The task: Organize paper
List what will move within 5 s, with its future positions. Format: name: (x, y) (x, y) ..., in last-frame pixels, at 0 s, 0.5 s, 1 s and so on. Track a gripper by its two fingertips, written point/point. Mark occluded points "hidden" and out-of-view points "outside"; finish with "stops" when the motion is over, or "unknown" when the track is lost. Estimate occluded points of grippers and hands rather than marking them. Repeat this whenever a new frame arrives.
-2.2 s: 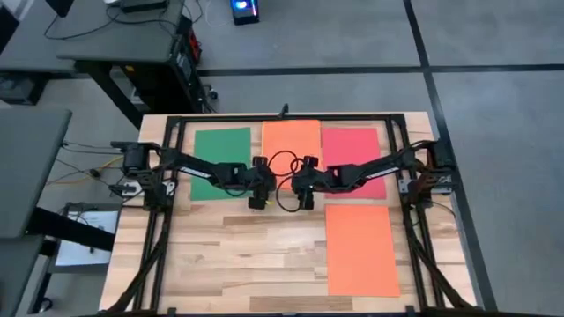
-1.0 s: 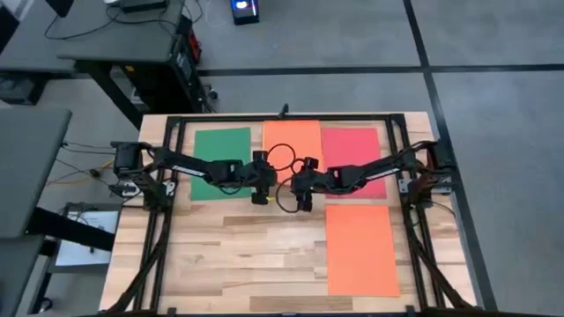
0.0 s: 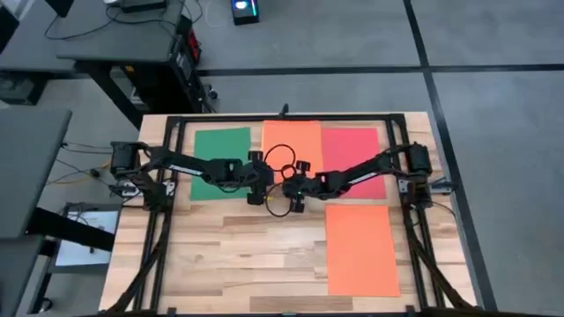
yellow paper sheet: (291, 155) (291, 155) (288, 156) (284, 158) (283, 159) stops
left gripper: (271, 185)/(271, 180) (262, 186)/(260, 175) (259, 194)/(259, 183) (259, 195)/(259, 187) (259, 188)/(259, 182) (257, 186)/(257, 180) (256, 185)/(256, 177) (259, 189)/(259, 183) (261, 191)/(261, 186) stops

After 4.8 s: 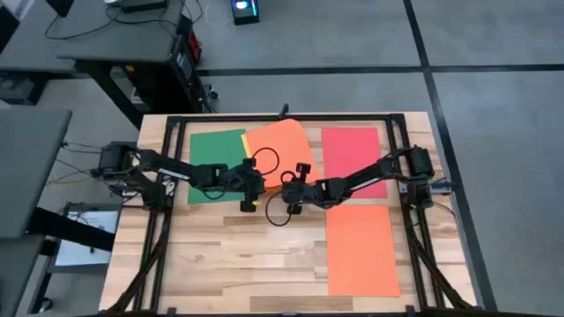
orange paper sheet: (283, 154) (286, 156) (289, 157) (289, 157) (284, 156) (273, 169) (260, 195) (245, 213) (229, 224) (220, 233) (220, 238)
left gripper: (265, 191)/(265, 186) (265, 190)/(265, 185) (264, 189)/(264, 185) (264, 188)/(264, 185) (264, 188)/(264, 185) (262, 190)/(262, 188) (246, 224)/(247, 222) (231, 246)/(232, 243) (216, 259)/(218, 256) (207, 269)/(209, 266) (208, 273)/(209, 270)
right gripper: (284, 195)/(285, 189) (283, 198)/(283, 193) (281, 201)/(281, 196) (282, 196)/(282, 192) (282, 194)/(283, 189) (283, 189)/(284, 185) (282, 201)/(283, 197) (275, 214)/(275, 210) (263, 229)/(263, 224) (256, 238)/(257, 233) (257, 240)/(258, 236)

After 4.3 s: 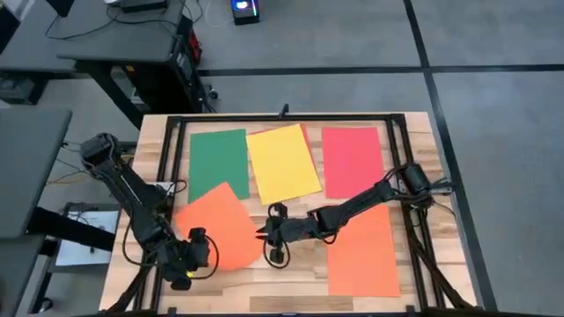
orange paper sheet: (219, 231) (220, 236) (221, 241) (221, 245) (223, 242) (223, 241) (223, 241) (220, 250) (219, 254) (210, 249) (213, 248)
left gripper: (207, 267)/(209, 264) (207, 271)/(209, 269) (208, 276)/(209, 273) (208, 279)/(210, 276) (202, 280)/(209, 270) (217, 268)/(224, 256) (237, 251)/(243, 240) (232, 260)/(236, 253) (227, 262)/(233, 255) (223, 253)/(228, 246) (228, 249)/(232, 242)
right gripper: (256, 238)/(256, 232) (257, 239)/(257, 234) (258, 241)/(258, 237) (259, 243)/(259, 240) (258, 238)/(258, 236) (260, 242)/(260, 240) (263, 249)/(263, 247) (267, 246)/(267, 243) (266, 243)/(266, 240) (264, 233)/(264, 230) (266, 212)/(267, 209)

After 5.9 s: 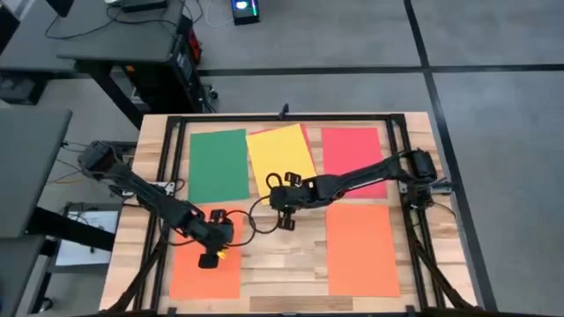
left gripper: (224, 251)/(228, 244) (245, 225)/(248, 216) (259, 213)/(262, 204) (260, 213)/(263, 204) (262, 212)/(265, 203) (263, 211)/(267, 202) (266, 210)/(269, 200) (269, 207)/(271, 199) (272, 204)/(274, 199) (275, 202)/(276, 198) (271, 194)/(272, 190)
right gripper: (271, 202)/(271, 198) (274, 203)/(274, 199) (295, 199)/(295, 196) stops

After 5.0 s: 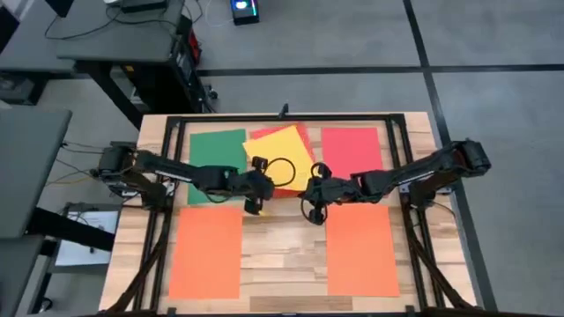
yellow paper sheet: (280, 160) (283, 202) (286, 236) (288, 235) (288, 236) (287, 240) (285, 243) stops
left gripper: (271, 194)/(272, 190) (267, 246)/(268, 243) (263, 286)/(265, 281) (259, 272)/(264, 262) (257, 256)/(260, 247) (256, 252)/(259, 243) (255, 247)/(258, 239) (256, 236)/(258, 228) (260, 213)/(261, 204) (262, 189)/(263, 181) (262, 168)/(262, 161)
right gripper: (297, 196)/(297, 194) (297, 205)/(297, 203) (296, 218)/(296, 215) (297, 225)/(296, 222) (299, 215)/(298, 211) (299, 223)/(298, 220) (299, 232)/(298, 228) (298, 228)/(297, 224) (296, 205)/(295, 201) (296, 180)/(295, 176) (301, 152)/(300, 148)

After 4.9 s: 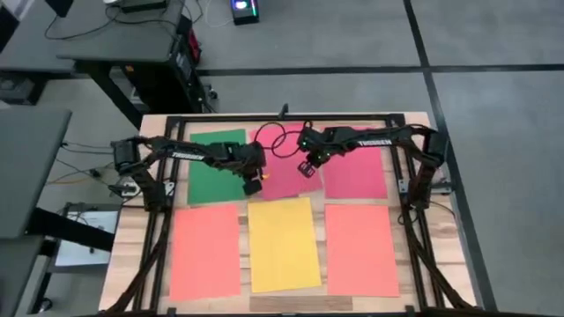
left gripper: (262, 169)/(262, 162) (262, 166)/(261, 159) (260, 161)/(259, 155) (260, 160)/(259, 154) (260, 159)/(259, 153) (259, 158)/(258, 152) (257, 156)/(257, 150) (259, 166)/(259, 159) (264, 209)/(265, 201) (269, 237)/(270, 229) (268, 237)/(270, 230)
right gripper: (301, 151)/(300, 148) (301, 154)/(300, 151) (299, 158)/(299, 155) (302, 155)/(301, 151) (305, 153)/(304, 150) (303, 161)/(302, 157) (302, 164)/(301, 161) (306, 170)/(305, 166) (317, 191)/(316, 187) (326, 209)/(326, 205) (327, 215)/(328, 211)

